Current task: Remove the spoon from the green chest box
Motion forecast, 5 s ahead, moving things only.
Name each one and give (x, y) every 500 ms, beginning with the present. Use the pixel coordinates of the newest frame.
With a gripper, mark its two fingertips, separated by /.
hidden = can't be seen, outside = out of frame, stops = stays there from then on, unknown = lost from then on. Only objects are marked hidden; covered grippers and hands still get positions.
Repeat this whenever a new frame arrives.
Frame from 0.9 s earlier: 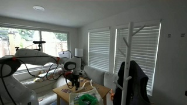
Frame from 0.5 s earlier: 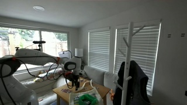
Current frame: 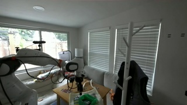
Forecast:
metal spoon: (83, 101) (83, 101) (83, 101) (83, 101) (83, 101) (83, 101) (85, 100) (86, 97) (86, 91) (84, 89) (83, 90)
gripper: (81, 95)/(79, 91) (78, 98)/(79, 93) (77, 101)/(80, 96) (77, 101)/(80, 95) (77, 101)/(79, 96) (77, 101)/(78, 99) (78, 100)/(78, 99) (79, 96)/(79, 95) (79, 91)/(80, 90) (77, 89)/(77, 89) (78, 91)/(77, 91)

